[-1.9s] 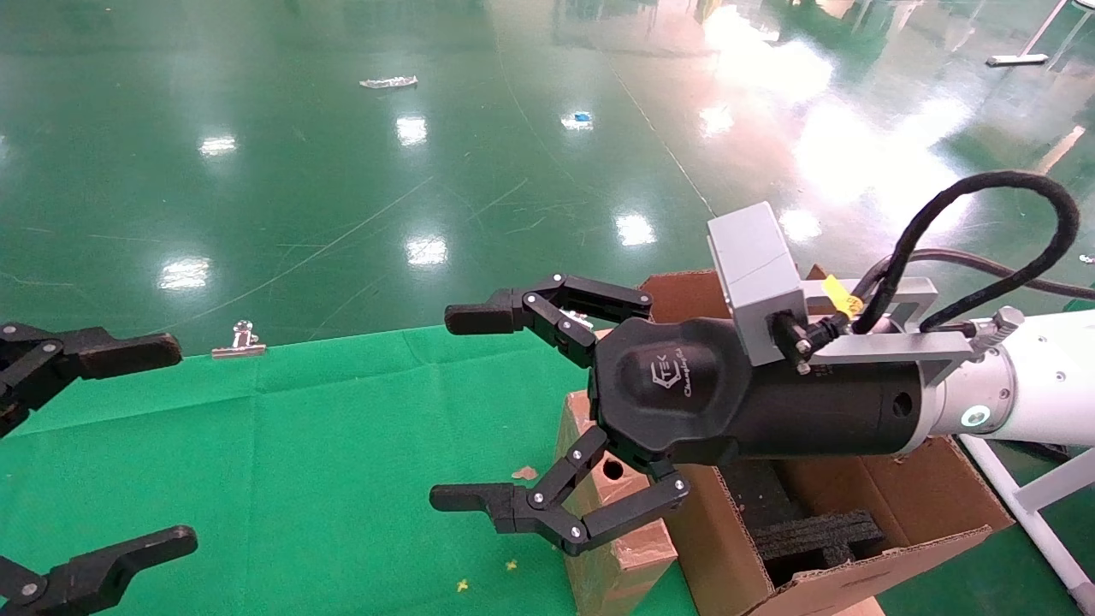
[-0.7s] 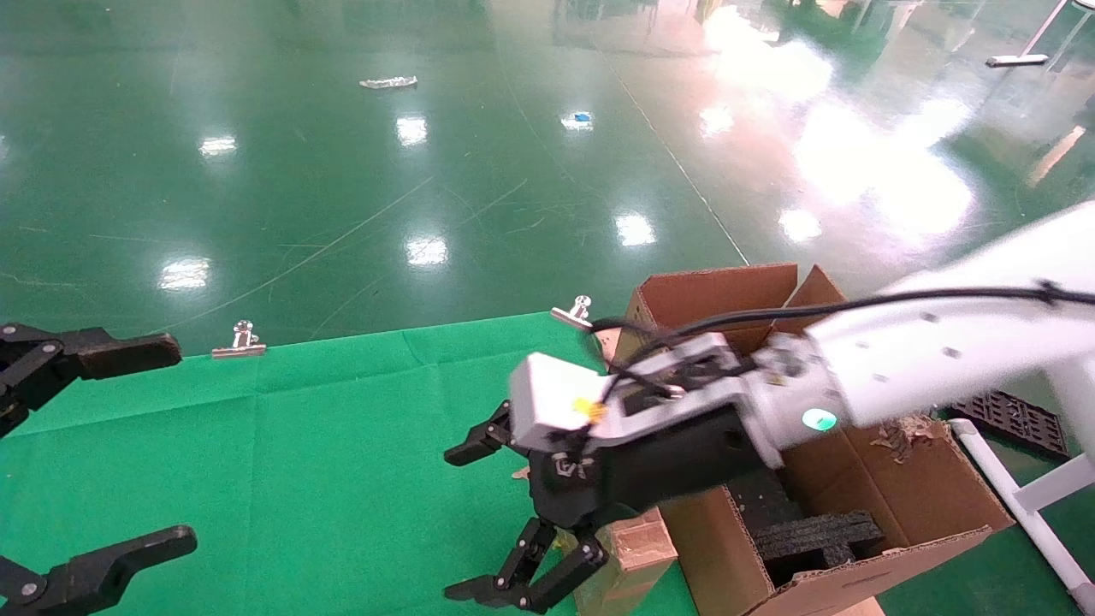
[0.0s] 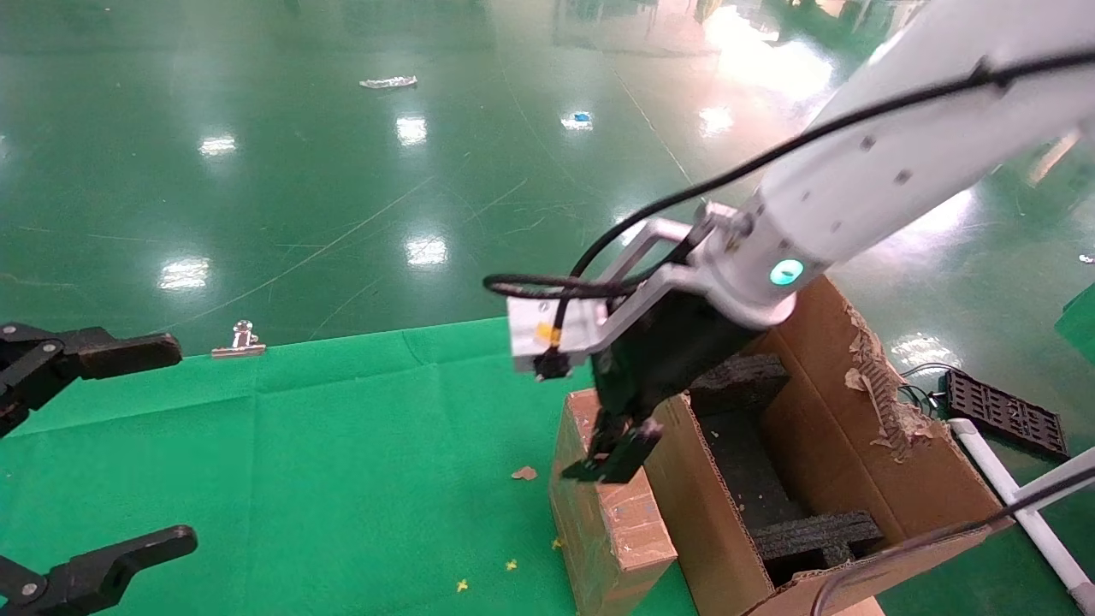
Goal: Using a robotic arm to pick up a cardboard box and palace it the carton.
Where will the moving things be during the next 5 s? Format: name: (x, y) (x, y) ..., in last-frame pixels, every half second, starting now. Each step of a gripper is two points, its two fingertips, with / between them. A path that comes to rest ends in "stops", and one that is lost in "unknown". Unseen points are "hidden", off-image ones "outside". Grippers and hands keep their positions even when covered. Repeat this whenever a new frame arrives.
small cardboard box: (609, 508) (609, 508) (609, 508) (609, 508) (611, 509) (613, 509) (615, 510) (604, 407) (690, 295) (839, 277) (852, 362)
robot's left gripper: outside/(39, 433) outside/(39, 433) outside/(39, 433) outside/(39, 433) outside/(39, 433) outside/(39, 433) (56, 613)/(49, 439) (82, 568)/(76, 460) (95, 525)/(92, 491) stops
robot's right gripper: (568, 497)/(553, 413) (629, 536)/(603, 450) (634, 559)/(609, 471) (603, 507)/(625, 434) (587, 521)/(635, 471) (595, 533)/(641, 482) (604, 538)/(640, 497) (605, 496)/(622, 478) (692, 279)/(703, 272) (841, 329)/(852, 324) (863, 401)/(875, 398)

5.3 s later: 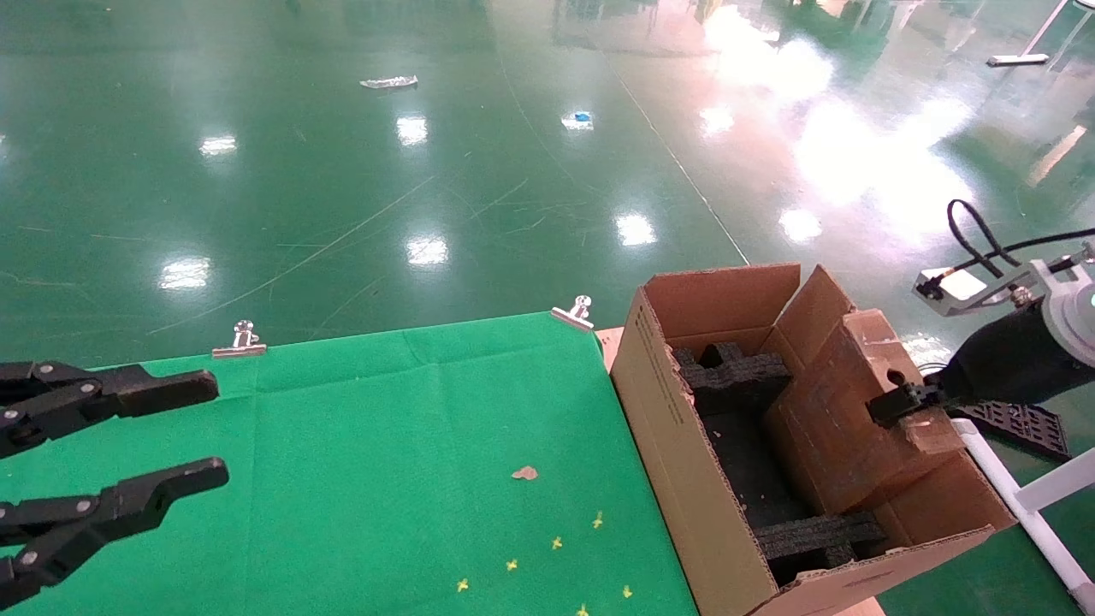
small cardboard box: (861, 412) (846, 431) (821, 450) (822, 450) (816, 450) (790, 457) stops
robot's left gripper: (93, 534)/(90, 484) (76, 581)/(69, 453) outside/(45, 436) outside/(39, 433) stops
robot's right gripper: (873, 423)/(886, 421) (854, 456)/(866, 454) (827, 473)/(837, 471) (827, 474)/(839, 471) (819, 466)/(844, 459) (805, 405)/(848, 392) (803, 262)/(854, 238) (733, 257)/(776, 224) (609, 312)/(640, 266) (518, 372)/(539, 304) (464, 444)/(475, 338)

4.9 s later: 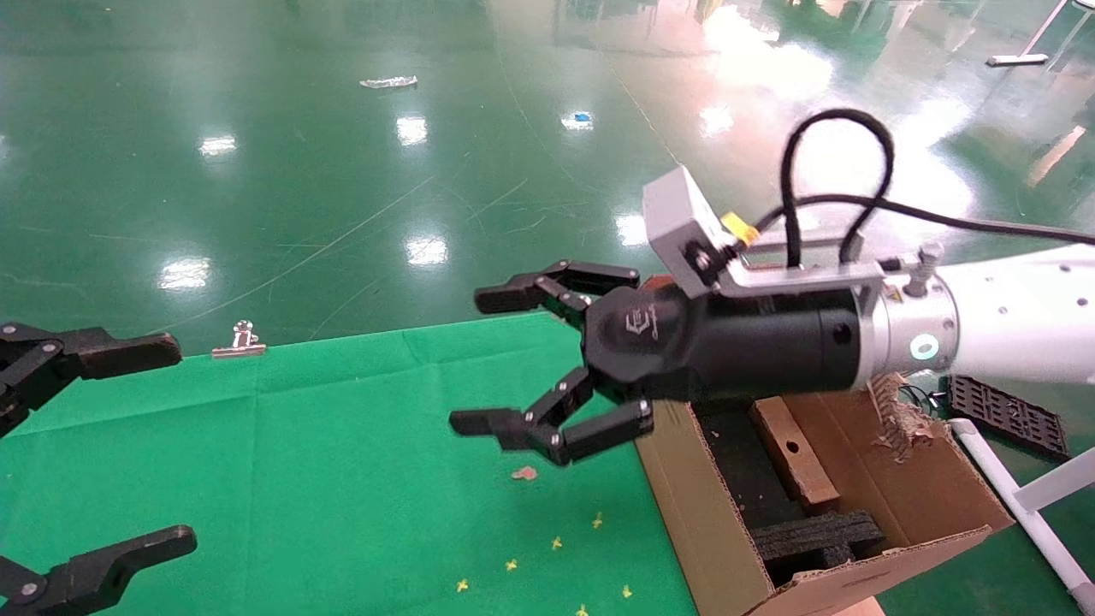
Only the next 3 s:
robot's right gripper: (471, 428)/(484, 331) (457, 500)/(462, 361) stops

